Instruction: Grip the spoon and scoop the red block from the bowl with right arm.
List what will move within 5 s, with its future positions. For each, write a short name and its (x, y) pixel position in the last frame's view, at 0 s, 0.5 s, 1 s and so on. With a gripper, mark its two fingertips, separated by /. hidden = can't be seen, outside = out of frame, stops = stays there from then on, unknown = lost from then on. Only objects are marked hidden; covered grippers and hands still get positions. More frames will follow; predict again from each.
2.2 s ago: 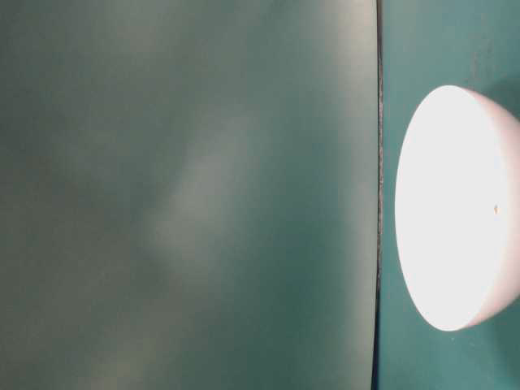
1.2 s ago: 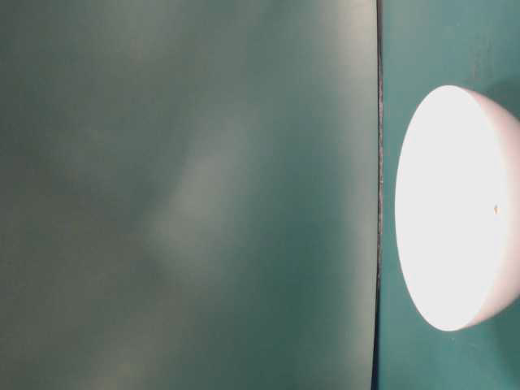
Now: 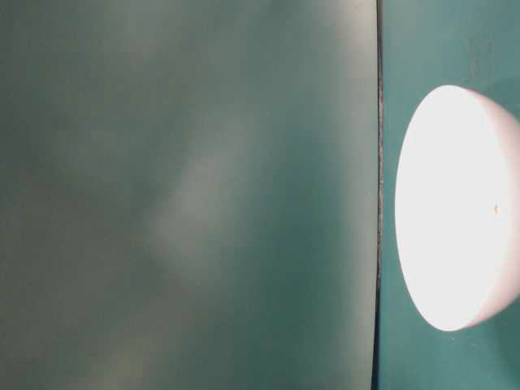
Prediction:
pink plastic spoon: hidden hidden hidden hidden hidden (379, 124) (391, 132) (414, 147) (439, 127) (457, 166) (459, 184)
small red block: (507, 210) (507, 210) (507, 210) (507, 210) (507, 210) (507, 210) (507, 210) (507, 210) (507, 210) (491, 239) (486, 245)
robot's right gripper: outside outside outside outside outside outside (303, 84)/(321, 93) (349, 107)/(347, 108) (372, 90)/(363, 96) (407, 124)/(390, 127) (405, 155)/(388, 154)

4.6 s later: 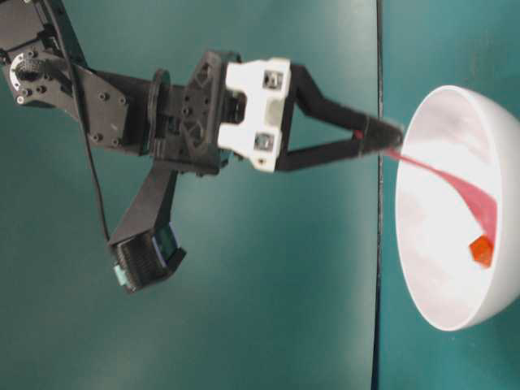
pink plastic spoon: (457, 184) (457, 188) (448, 212) (438, 235) (434, 236) (441, 197) (447, 176) (453, 169) (455, 174) (461, 161) (434, 131)
small red block: (484, 251) (484, 249) (470, 273) (456, 297) (451, 303) (461, 277) (468, 261) (472, 253) (483, 255) hidden hidden
white bowl: (461, 208) (463, 210) (462, 219) (461, 228) (460, 229) (461, 214) (461, 208) stops
robot's right gripper: (404, 147)/(388, 147) (408, 139)/(390, 140) (410, 143)/(391, 144) (393, 204)/(377, 194) (403, 195)/(386, 187) (411, 152)/(394, 145) (413, 133)/(397, 130) (418, 133)/(401, 129) (423, 122)/(407, 113) (443, 124)/(423, 117) (360, 105)/(350, 101)

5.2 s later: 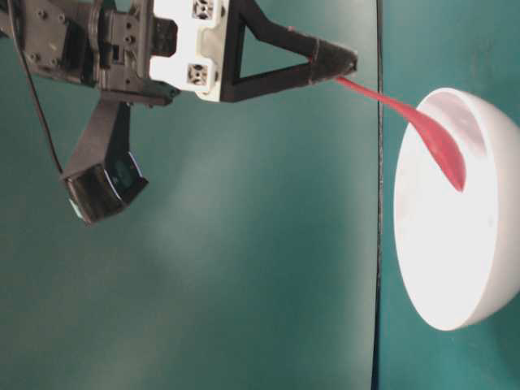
pink plastic spoon: (410, 119) (425, 111) (452, 123) (464, 152) (464, 145) (458, 163) (451, 166) (452, 187) (446, 220) (443, 232) (441, 242)
small red block: hidden hidden hidden (501, 235) (496, 232) (490, 235) (485, 242) (479, 262) (468, 293) (464, 299) (461, 304)
white bowl: (461, 210) (461, 210) (461, 210) (461, 210) (461, 210) (461, 210) (461, 210) (461, 210) (461, 225) (460, 229) (460, 233)
robot's right gripper: (351, 74)/(342, 73) (362, 77)/(351, 76) (395, 86)/(379, 83) (414, 146)/(396, 140) (419, 112)/(400, 109) (405, 143)/(389, 136) (397, 133)/(382, 127) (402, 154)/(387, 145) (399, 191)/(385, 178) (394, 211)/(380, 196) (395, 216)/(382, 201)

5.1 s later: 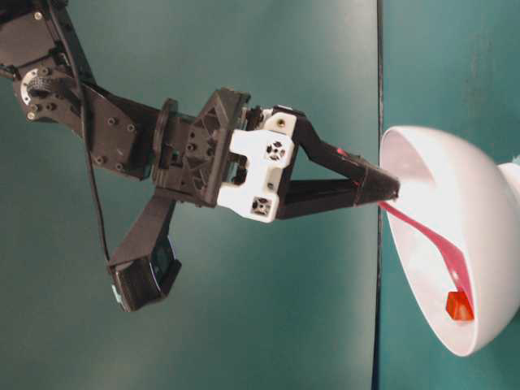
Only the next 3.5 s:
pink plastic spoon: (440, 245) (432, 209) (402, 168) (339, 153) (267, 162) (221, 167) (224, 165) (224, 165)
small red block: (461, 305) (451, 277) (413, 232) (346, 211) (272, 218) (226, 222) (230, 220) (230, 220)
white bowl: (460, 234) (461, 212) stops
robot's right gripper: (395, 211)/(382, 196) (393, 165)/(380, 154) (367, 122)/(361, 117) (338, 41)/(326, 53) (207, 88)/(211, 94) (189, 95)/(196, 100) (194, 91)/(200, 97) unknown

